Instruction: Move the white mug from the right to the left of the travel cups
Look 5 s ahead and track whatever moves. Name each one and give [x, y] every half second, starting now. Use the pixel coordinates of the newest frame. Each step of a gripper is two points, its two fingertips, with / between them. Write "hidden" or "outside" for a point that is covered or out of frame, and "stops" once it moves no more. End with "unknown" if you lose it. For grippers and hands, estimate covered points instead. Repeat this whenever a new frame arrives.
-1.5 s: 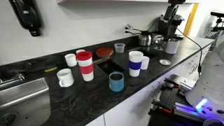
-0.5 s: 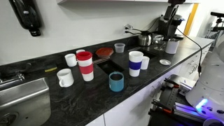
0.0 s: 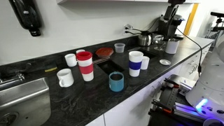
black robot gripper: [164, 24]/[169, 24] [164, 24]/[169, 24] [164, 24]/[169, 24] [164, 24]/[169, 24] [163, 24]/[169, 24] [160, 27]/[166, 27] [157, 30]/[163, 31] [157, 31]/[163, 32] [152, 38]/[158, 38] [149, 45]/[156, 44] [147, 51]/[154, 49]

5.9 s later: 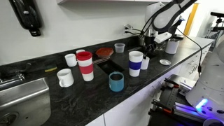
white mug: [144, 63] [144, 63] [143, 62] [141, 57] [135, 40] [128, 25] [116, 24] [113, 25] [108, 35] [98, 53] [93, 74]
black robot gripper: [144, 58]/[150, 56] [144, 58]/[148, 56] [146, 58]/[147, 57] [144, 52]/[145, 52] [139, 36]/[140, 35] [133, 21]/[135, 20] [121, 21]/[123, 19] [118, 22]/[119, 20] [113, 30]/[114, 28] [102, 46]/[104, 45] [96, 66]/[98, 65]

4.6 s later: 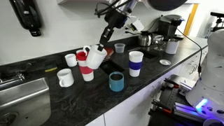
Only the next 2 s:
white mug: [96, 57] [93, 78] [99, 89] [98, 89] [97, 91]
black robot gripper: [99, 50]/[101, 49] [96, 70]/[98, 68] [100, 80]/[102, 79] [99, 80]/[104, 78] [88, 70]/[93, 66]

